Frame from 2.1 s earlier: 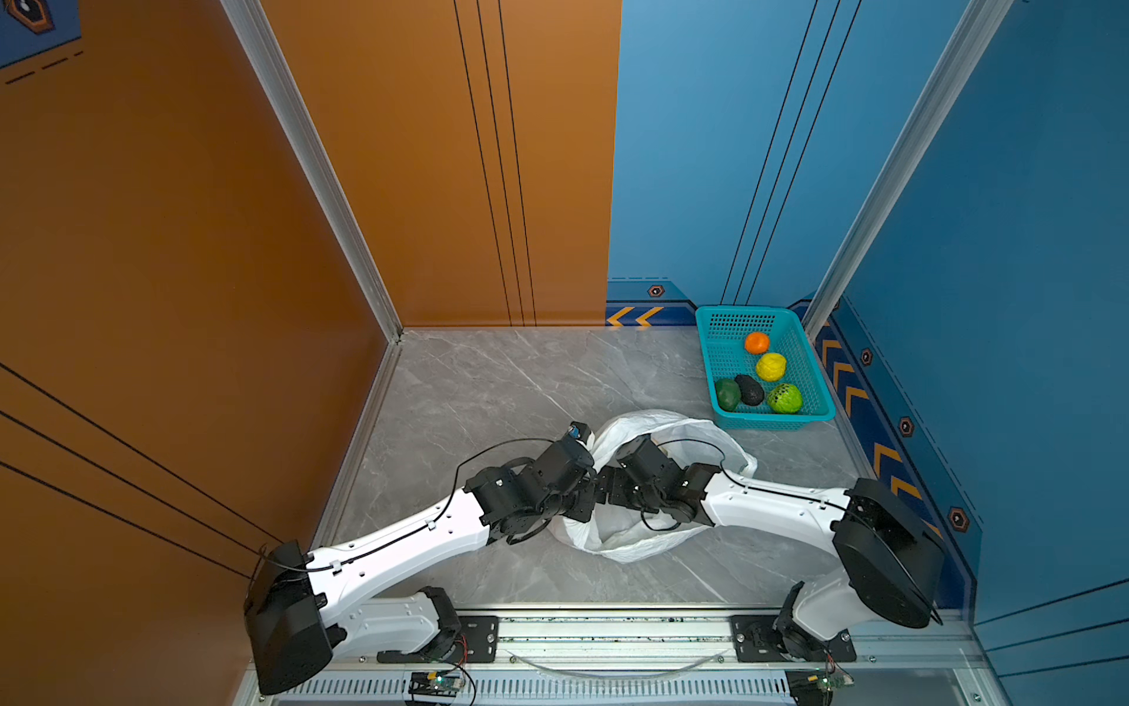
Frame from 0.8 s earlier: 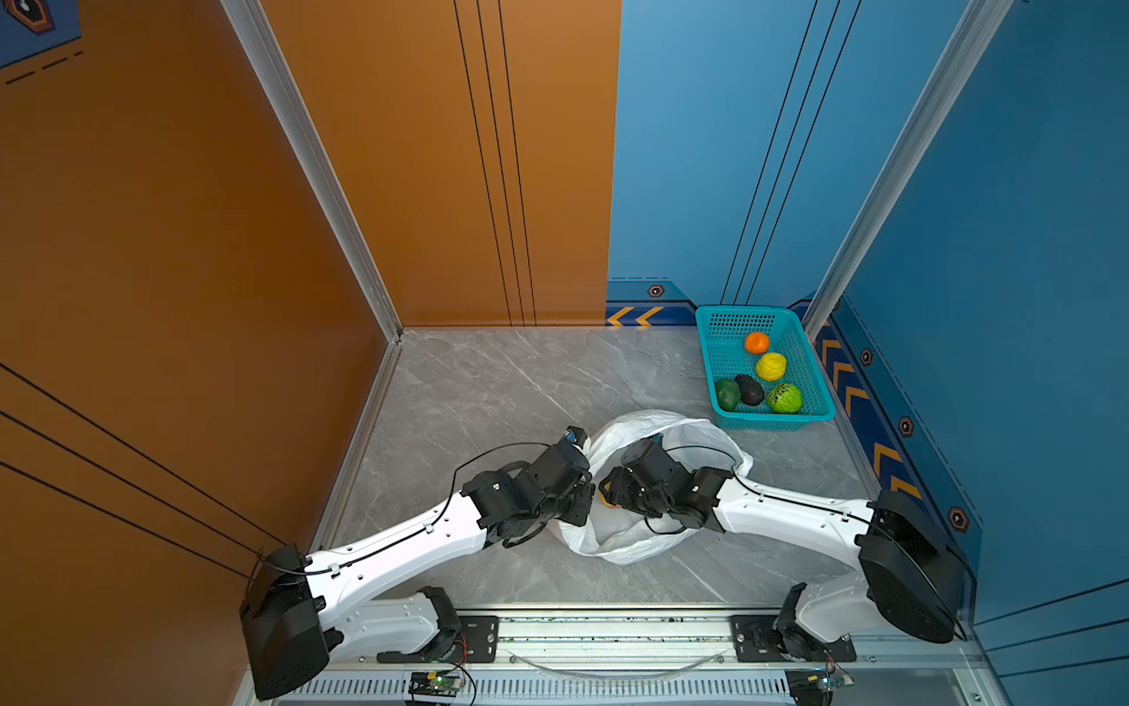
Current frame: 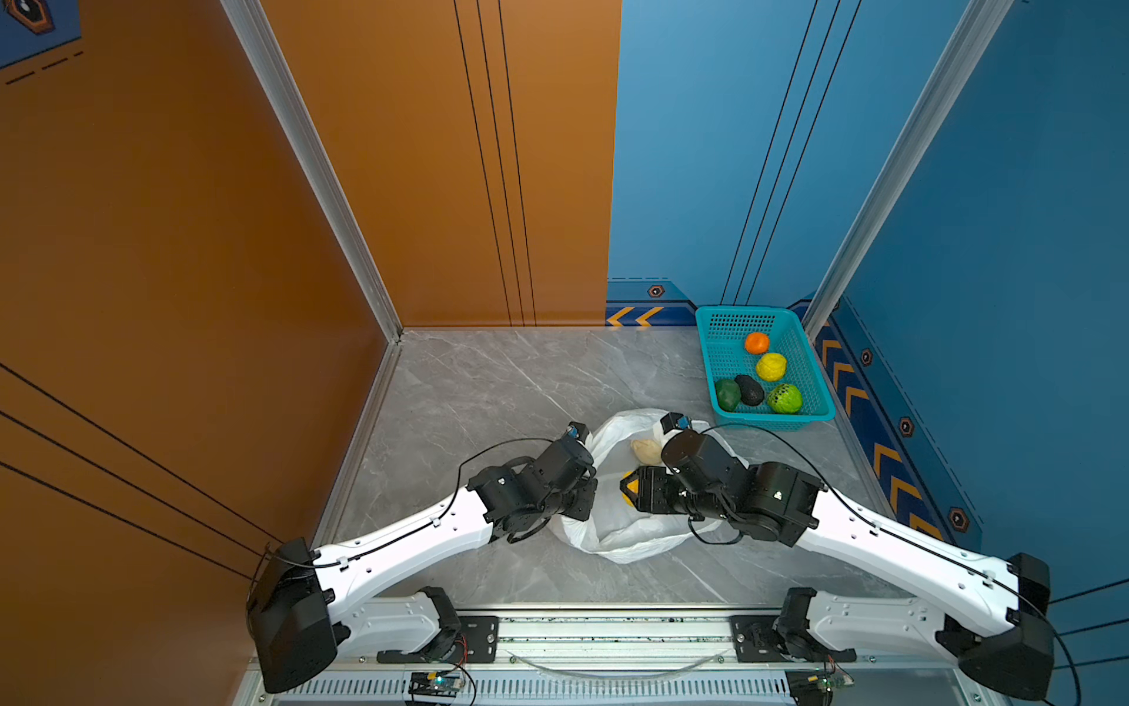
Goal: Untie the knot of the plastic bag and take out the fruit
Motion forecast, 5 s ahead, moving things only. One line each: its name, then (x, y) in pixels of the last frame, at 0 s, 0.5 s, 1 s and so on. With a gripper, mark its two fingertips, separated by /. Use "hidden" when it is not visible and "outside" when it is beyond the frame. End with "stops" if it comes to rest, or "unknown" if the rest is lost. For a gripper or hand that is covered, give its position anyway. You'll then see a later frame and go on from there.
white plastic bag: (647, 485) (647, 485) (649, 487) (650, 487) (651, 488) (650, 489) (649, 489) (649, 489) (649, 489) (644, 495) (631, 510)
yellow-orange peach: (633, 487) (690, 402) (734, 382) (748, 370) (745, 369) (725, 349) (738, 359) (744, 365) stops
robot's left gripper: (586, 487)/(587, 487) (587, 488)/(587, 488) (588, 490)/(588, 490) (584, 494)/(585, 494) (581, 495)/(582, 496) (581, 495)/(582, 495) (582, 495)/(582, 495) (582, 494)/(582, 494) (581, 496)/(581, 496) (575, 500)/(575, 500) (557, 504)/(558, 504)
robot's right gripper: (623, 486)/(649, 487) (680, 396)/(702, 405) (743, 363)/(763, 379) (742, 360)/(762, 374) (741, 358)/(761, 371) (737, 358)/(767, 375) (732, 342)/(766, 358) (673, 401)/(712, 401) (638, 505)/(674, 487) (640, 535)/(673, 516) (620, 563)/(656, 544)

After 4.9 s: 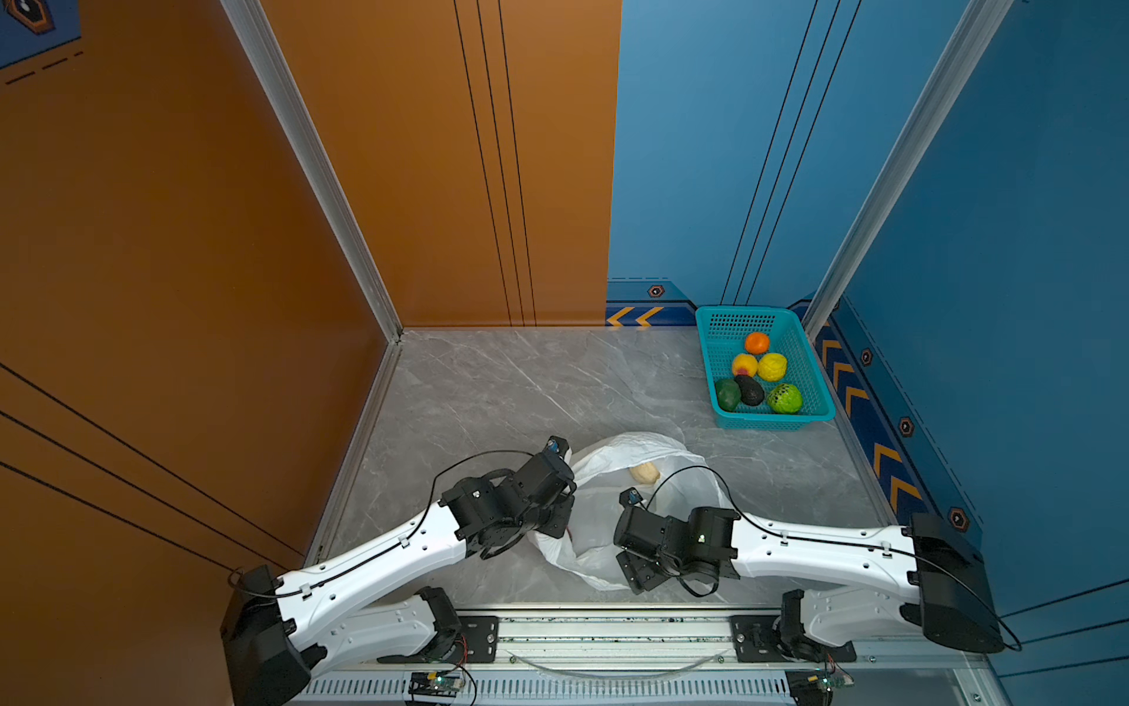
red apple: hidden (561, 535) hidden hidden hidden hidden hidden (583, 505) (596, 507) (611, 499) (623, 477)
robot's left gripper: (560, 504)/(561, 504) (558, 503)/(559, 503) (571, 492)/(571, 492) (582, 479)/(582, 479) (585, 487)/(585, 487) (578, 494)/(579, 495) (578, 494)/(579, 495) (578, 494)/(578, 494) (577, 493)/(578, 493) (574, 489)/(574, 489) (572, 479)/(572, 479)
robot's right gripper: (625, 570)/(659, 549) (590, 523)/(626, 512) (561, 511)/(592, 510) (548, 518)/(578, 520) (543, 510)/(574, 513) (559, 498)/(594, 503) (557, 493)/(587, 498) (565, 497)/(584, 501) (586, 497)/(605, 501) (606, 511)/(628, 512) (595, 512)/(618, 510)

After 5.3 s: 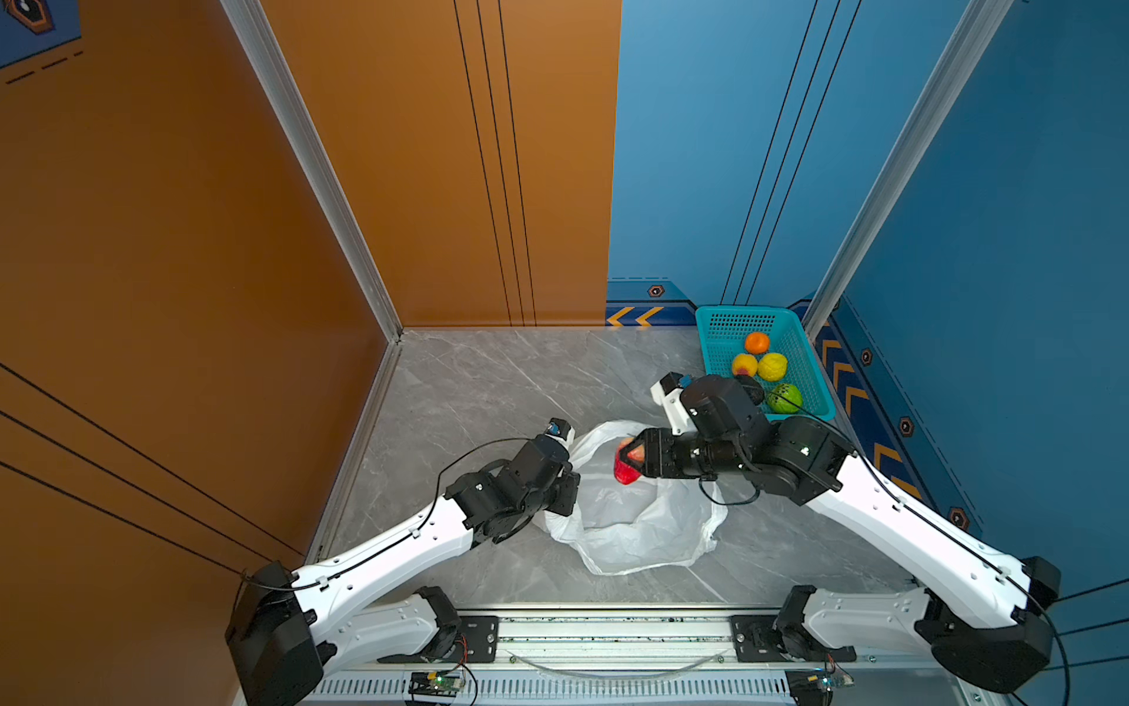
red apple: (630, 464) (730, 381) (757, 364) (754, 367) (744, 365) hidden (741, 365) stops
robot's left gripper: (572, 480)/(572, 480) (572, 480)/(572, 480) (573, 479)/(573, 480) (577, 486)/(577, 486) (579, 488)/(579, 488) (581, 491)/(581, 491) (580, 495)/(581, 495) (582, 498)/(583, 498) (588, 503)/(588, 503) (591, 507)/(592, 507) (594, 509)/(594, 509)
robot's right gripper: (622, 456)/(643, 457) (728, 369)/(748, 381) (755, 352)/(773, 363) (753, 352)/(782, 367) (717, 347)/(755, 356) (649, 459)/(686, 440) (631, 533)/(661, 498) (626, 508)/(657, 481) (615, 476)/(653, 456) (618, 462)/(659, 449) (598, 468)/(640, 457)

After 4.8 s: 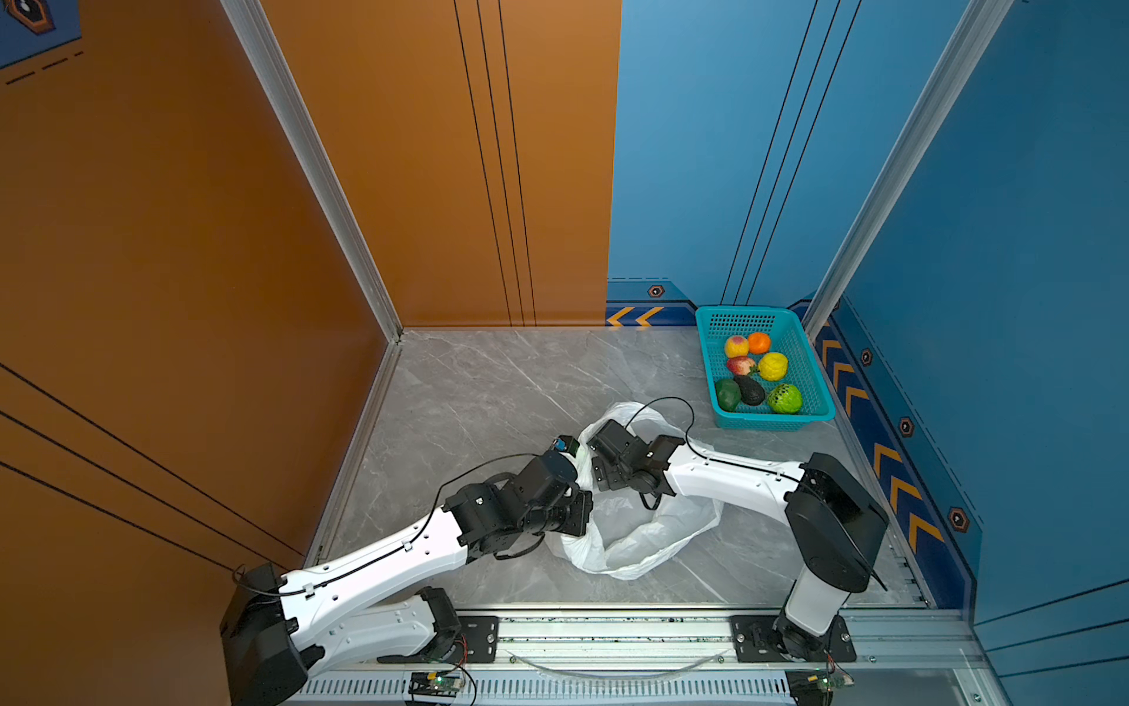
pale beige pear: hidden hidden hidden hidden hidden hidden hidden (621, 498) (614, 513) (627, 473) (697, 403)
robot's left gripper: (592, 507)/(592, 507) (596, 510)/(596, 510) (601, 515)/(602, 515) (603, 517)/(603, 517) (602, 517)/(602, 517) (599, 514)/(600, 514) (592, 503)/(592, 503) (580, 493)/(581, 493) (574, 481)/(574, 481) stops
robot's right gripper: (604, 468)/(646, 456) (603, 454)/(646, 445) (605, 449)/(646, 442) (607, 449)/(641, 443) (606, 450)/(639, 444) (599, 457)/(632, 452) (602, 478)/(636, 470) (609, 496)/(643, 485) (601, 520)/(634, 504) (611, 475)/(645, 465) (686, 376)/(719, 384)

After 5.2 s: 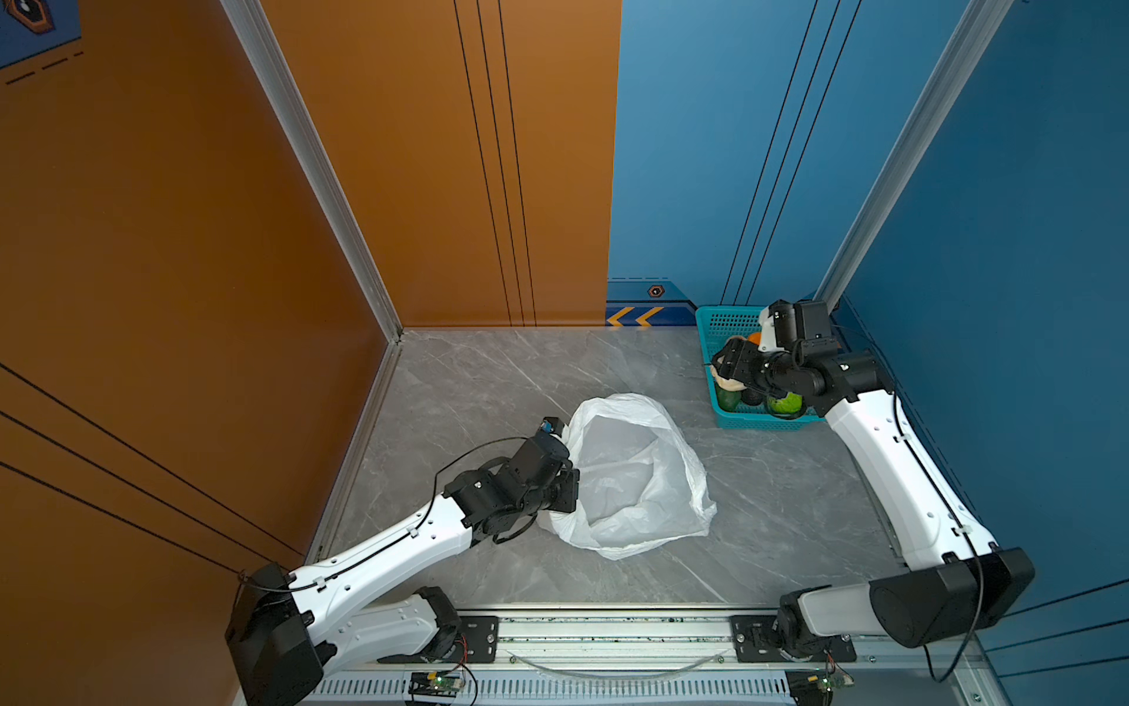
white plastic bag: (628, 478) (628, 478) (630, 478) (626, 470) (622, 462) (619, 428) (630, 389) stops
robot's left gripper: (574, 481)/(574, 481) (576, 481)/(576, 481) (575, 480)/(576, 480) (575, 479)/(576, 479) (570, 460)/(570, 461) (577, 424)/(578, 424) (590, 386)/(594, 386) (572, 382)/(610, 386) (522, 414)/(563, 422) (451, 427)/(495, 427) (445, 428)/(488, 426)
robot's right gripper: (715, 360)/(747, 373) (731, 348)/(759, 363) (721, 341)/(747, 355) (719, 339)/(752, 357) (710, 360)/(750, 378) (700, 417)/(744, 432) (703, 440)/(747, 456) (715, 436)/(760, 453) (726, 415)/(773, 425) stops

